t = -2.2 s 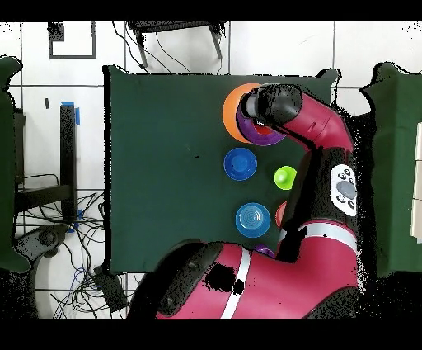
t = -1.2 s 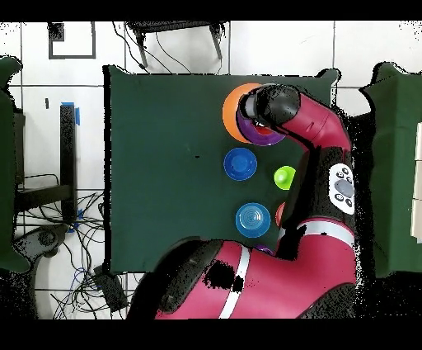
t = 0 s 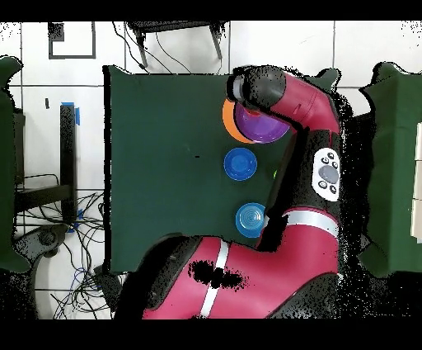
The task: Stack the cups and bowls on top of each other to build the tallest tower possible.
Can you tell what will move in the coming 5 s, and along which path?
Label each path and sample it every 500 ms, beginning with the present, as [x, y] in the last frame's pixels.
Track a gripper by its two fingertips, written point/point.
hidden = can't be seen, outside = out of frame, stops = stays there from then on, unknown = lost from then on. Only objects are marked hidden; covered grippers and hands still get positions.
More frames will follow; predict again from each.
purple bowl: [262, 114] [262, 114] [262, 114] [261, 114] [260, 112] [260, 112] [260, 112] [258, 112] [256, 110] [253, 107] [250, 104]
red cup: [253, 104] [253, 102] [252, 103] [249, 104] [247, 106] [247, 106] [247, 105] [246, 103] [245, 99] [241, 96] [238, 94]
gripper: [251, 81]/[251, 95] [251, 77]/[251, 92] [250, 77]/[250, 91] [250, 77]/[250, 91] [250, 84]/[250, 84] [250, 83]/[250, 83] [249, 83]/[249, 83] [247, 82]/[247, 82] [246, 76]/[246, 76] [241, 75]/[241, 75] [241, 76]/[241, 76]

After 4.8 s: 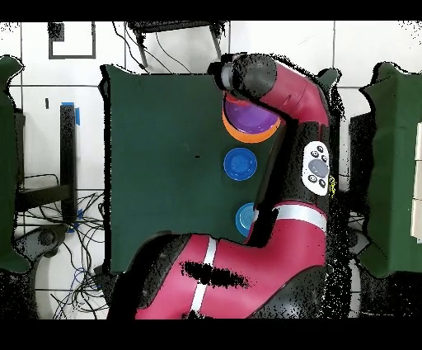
red cup: [238, 94] [237, 94] [238, 95] [239, 96] [240, 97] [244, 105] [246, 109] [246, 108] [248, 107] [256, 108] [260, 110]
gripper: [240, 74]/[240, 74] [242, 78]/[242, 78] [244, 80]/[244, 80] [247, 80]/[247, 80] [248, 81]/[248, 81] [253, 90]/[253, 90] [254, 94]/[254, 94] [253, 93]/[253, 93] [254, 92]/[254, 92] [265, 92]/[265, 92] [271, 94]/[271, 94]

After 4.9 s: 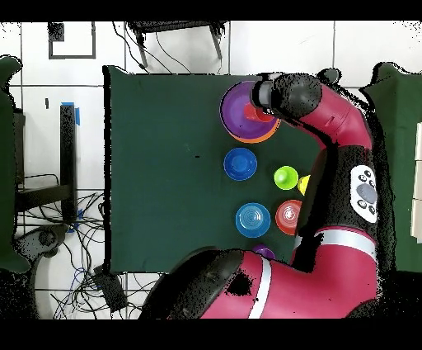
red cup: [260, 110] [260, 110] [257, 109] [252, 108] [243, 108] [239, 108] [240, 108] [242, 108] [249, 108] [261, 107] [270, 102]
gripper: [271, 94]/[271, 94] [271, 94]/[271, 94] [269, 93]/[269, 93] [257, 92]/[257, 92] [248, 83]/[248, 98] [247, 85]/[247, 100] [247, 88]/[248, 99] [249, 93]/[249, 93] [255, 93]/[255, 93] [280, 92]/[280, 92] [289, 85]/[289, 85]

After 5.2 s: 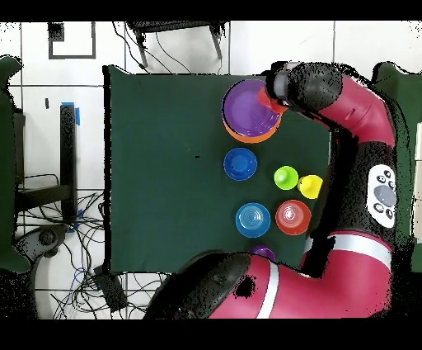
red cup: [273, 100] [268, 98] [266, 98] [266, 98] [266, 98] [262, 102] [258, 107] [258, 108] [256, 108] [255, 110] [249, 117]
gripper: [288, 84]/[288, 84] [280, 82]/[280, 82] [275, 81]/[275, 81] [275, 81]/[275, 81] [274, 82]/[274, 82] [269, 87]/[269, 87] [266, 94]/[266, 94] [265, 94]/[265, 94] [264, 95]/[264, 95] [262, 98]/[262, 98] [255, 105]/[255, 105]

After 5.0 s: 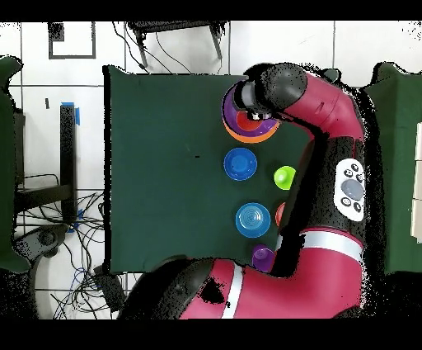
red cup: [249, 117] [252, 113] [263, 108] [263, 113] [262, 114] [258, 118] [255, 118] [254, 117] [253, 114] [254, 105] [254, 105]
gripper: [254, 104]/[254, 104] [258, 98]/[258, 98] [270, 92]/[270, 92] [268, 100]/[268, 100] [268, 100]/[268, 100] [263, 105]/[263, 105] [259, 106]/[259, 106] [259, 105]/[259, 108] [258, 100]/[259, 114] [262, 92]/[263, 106] [270, 81]/[271, 98]

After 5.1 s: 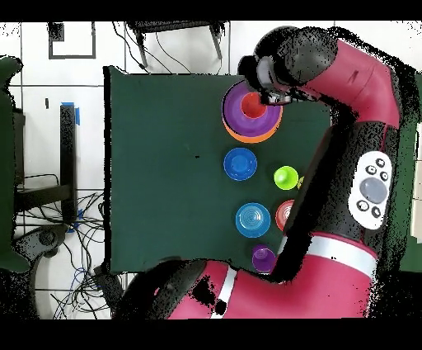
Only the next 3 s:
gripper: [271, 82]/[272, 98] [269, 96]/[269, 112] [254, 113]/[254, 129] [247, 133]/[247, 148] [253, 153]/[252, 167] [248, 159]/[247, 172] [238, 155]/[238, 168]

